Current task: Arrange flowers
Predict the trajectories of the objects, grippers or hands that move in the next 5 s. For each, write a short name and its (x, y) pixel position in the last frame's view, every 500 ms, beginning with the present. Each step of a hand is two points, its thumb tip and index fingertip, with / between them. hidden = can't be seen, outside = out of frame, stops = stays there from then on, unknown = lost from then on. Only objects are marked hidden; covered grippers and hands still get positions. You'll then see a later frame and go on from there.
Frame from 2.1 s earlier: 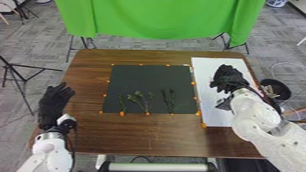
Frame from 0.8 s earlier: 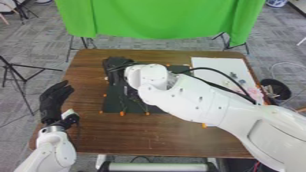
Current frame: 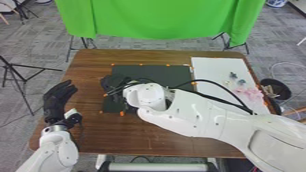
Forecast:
white flower: (107, 94) (108, 96) (111, 98) (115, 100) (118, 101) stops
right hand: (111, 97)/(105, 91) (111, 97)/(106, 93) (115, 99)/(109, 93) (119, 101)/(112, 94) (121, 99)/(115, 92) (120, 87)/(115, 80) (154, 47)/(159, 35) (186, 54)/(196, 43) (217, 74)/(228, 67) (229, 89)/(240, 84) (233, 97)/(240, 93)

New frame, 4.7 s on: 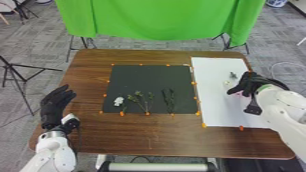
small pink flower: (240, 90) hidden hidden hidden (123, 70) (118, 94) (117, 92) stops
left hand: (75, 95)/(68, 86) (75, 95)/(68, 86) (73, 96)/(66, 86) (77, 93)/(71, 84) (82, 91)/(76, 82) (78, 88)/(72, 77) (73, 88)/(68, 76) (77, 86)/(73, 75) (81, 84)/(77, 74) (84, 83)/(80, 74) (86, 83)/(82, 75)
right hand: (228, 93)/(240, 88) (236, 100)/(240, 96) (226, 88)/(229, 85) (176, 80)/(176, 76) (126, 73)/(123, 68) (122, 95)/(118, 92) (121, 93)/(117, 90) (121, 92)/(117, 88) stops

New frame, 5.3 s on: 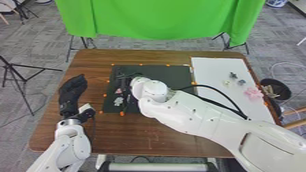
large pink flower: (253, 94) (253, 94) (253, 94) (253, 94) (253, 94) hidden (253, 94) (253, 94) (251, 88) (249, 67) (195, 53)
left hand: (87, 84)/(83, 75) (83, 84)/(80, 76) (69, 82)/(65, 74) (63, 85)/(59, 77) (64, 88)/(59, 81) (72, 87)/(67, 80) (75, 87)/(70, 80) stops
right hand: (122, 92)/(116, 86) (111, 75)/(114, 62) (169, 25)/(183, 16) (237, 49)/(253, 42) (240, 85)/(254, 81) (239, 94)/(251, 91) (238, 82)/(251, 77) (240, 89)/(253, 85) (242, 91)/(252, 88) (245, 72)/(252, 68) (195, 57)/(199, 52)

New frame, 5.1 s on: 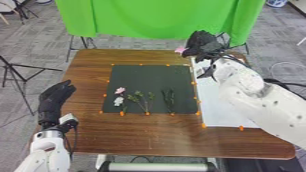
large pink flower: (182, 51) (139, 76) (126, 92) (128, 92) (127, 91) (130, 94) (134, 97) stops
left hand: (75, 88)/(70, 81) (78, 88)/(73, 81) (80, 88)/(75, 81) (81, 88)/(76, 81) (81, 88)/(77, 80) (82, 88)/(77, 80) (82, 87)/(78, 80) (82, 88)/(78, 80) (80, 90)/(75, 82) stops
right hand: (183, 54)/(186, 49) (143, 79)/(142, 72) (132, 94)/(128, 87) (133, 95)/(130, 88) (132, 94)/(129, 88) (134, 96)/(131, 90) (134, 85)/(132, 78) (140, 74)/(140, 65) (184, 53)/(192, 43) (205, 70)/(214, 61) (215, 79)/(225, 73)

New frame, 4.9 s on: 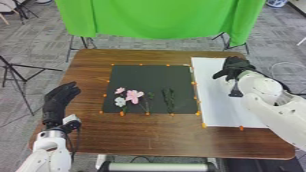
white daisy with yellow centre: (227, 83) hidden hidden hidden hidden (145, 77) (146, 82) (146, 87) (146, 91) stops
left hand: (80, 90)/(75, 83) (80, 90)/(75, 83) (80, 91)/(75, 83) (81, 91)/(76, 83) (82, 91)/(77, 83) (84, 91)/(79, 83) (85, 91)/(80, 82) (87, 90)/(82, 82) (88, 90)/(82, 82) (86, 90)/(81, 82) (85, 90)/(79, 82)
right hand: (213, 77)/(224, 71) (220, 86)/(229, 80) (224, 88)/(228, 85) (197, 85)/(199, 81) (169, 82)/(170, 77) (148, 80)/(146, 75) (148, 85)/(146, 79) (149, 89)/(145, 84) (153, 91)/(150, 85) (173, 83)/(175, 75) (192, 75)/(200, 65)

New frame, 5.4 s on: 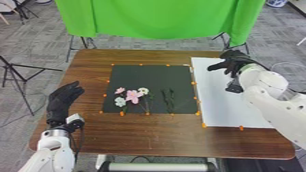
small blue-grey flower: hidden (241, 82) hidden hidden hidden (156, 78) (158, 82) (160, 85) (162, 86) stops
right hand: (208, 69)/(220, 57) (226, 80)/(240, 72) (230, 87)/(241, 82) (231, 86)/(236, 83) (208, 75)/(212, 73) (172, 78)/(172, 74) (158, 82)/(157, 77) (160, 85)/(160, 81) (162, 87)/(162, 82) (164, 88)/(164, 83) (166, 90)/(166, 83)

